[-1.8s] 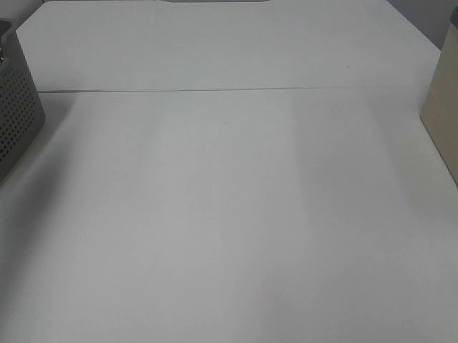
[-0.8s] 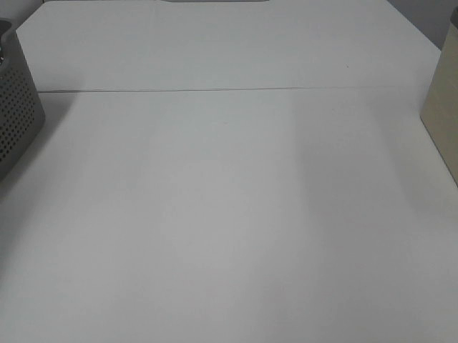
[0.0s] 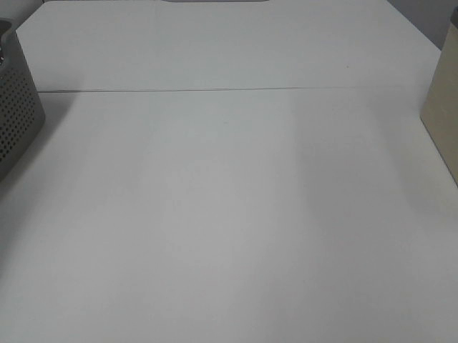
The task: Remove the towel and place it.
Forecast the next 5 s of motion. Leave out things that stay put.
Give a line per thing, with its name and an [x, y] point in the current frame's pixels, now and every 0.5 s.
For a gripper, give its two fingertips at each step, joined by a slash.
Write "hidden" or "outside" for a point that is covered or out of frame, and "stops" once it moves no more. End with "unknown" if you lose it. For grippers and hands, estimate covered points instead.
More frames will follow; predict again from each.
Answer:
dark grey towel: hidden hidden hidden hidden hidden hidden hidden [27, 56] [51, 65] [62, 76] [76, 81]
right gripper: outside outside outside outside outside outside outside outside [340, 106]/[374, 73] [269, 73]/[281, 46] [185, 73]/[196, 54]

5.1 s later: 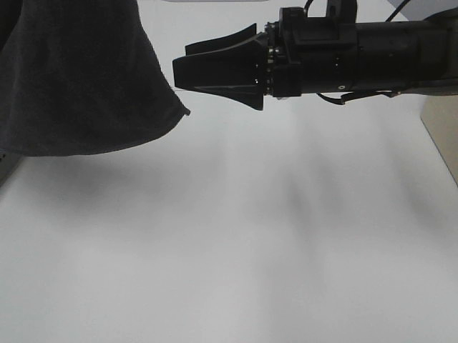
dark grey towel: [77, 81] [82, 84] [85, 85] [88, 87] [95, 79] [113, 43] [118, 36] [265, 86] [247, 65] [228, 53] [211, 58]
right gripper: [173, 74]/[185, 56] [150, 107]/[168, 82] [135, 127]/[154, 102] [139, 117]/[146, 109] [157, 101]/[162, 95] [210, 41]/[213, 36] outside outside outside outside outside

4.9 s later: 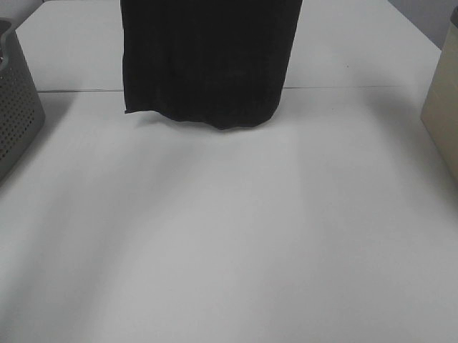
dark grey towel: [209, 57] [223, 61] [220, 54] [218, 55] [215, 54] [213, 54] [215, 60] [212, 73] [210, 93] [222, 137] [222, 193]
left gripper: outside outside outside outside outside outside outside outside outside [14, 136]/[17, 127] [26, 241]/[31, 234]
right gripper: outside outside outside outside outside outside outside outside outside [377, 92]/[373, 83] [381, 214]/[375, 206]

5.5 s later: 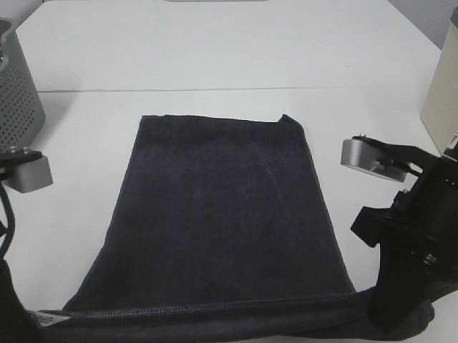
left gripper: [37, 339]/[43, 333] outside outside outside outside outside outside outside outside [52, 114]/[101, 114] [92, 124]/[133, 115]
right gripper: [384, 328]/[376, 322] outside outside outside outside outside outside outside outside [394, 108]/[345, 93] [350, 110]/[315, 94]

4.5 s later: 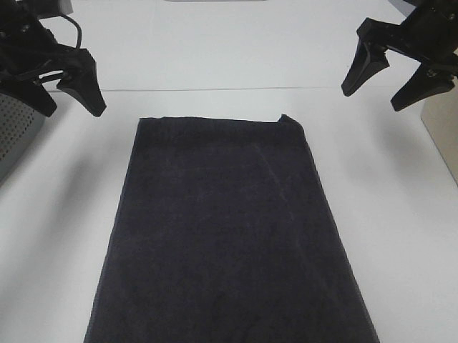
dark grey towel: [223, 244] [223, 244] [223, 244] [223, 244] [223, 244] [226, 244] [226, 244] [228, 238] [233, 224] [237, 220] [237, 225]
left gripper: [52, 114]/[101, 114] [95, 124]/[135, 115] [110, 129]/[147, 117] [123, 133]/[157, 118] [141, 133]/[172, 123] [159, 133]/[177, 129] [167, 134]/[171, 131] [165, 107]/[169, 104] [165, 89]/[170, 84] [177, 75]/[183, 69] [176, 79]/[182, 73]
right gripper: [394, 108]/[345, 93] [347, 110]/[313, 94] [337, 121]/[305, 105] [329, 133]/[298, 118] [302, 128]/[276, 121] [288, 125]/[280, 123] [290, 124]/[286, 122] [291, 106]/[287, 103] [298, 71]/[295, 69] [303, 67]/[300, 64] [296, 82]/[292, 79]

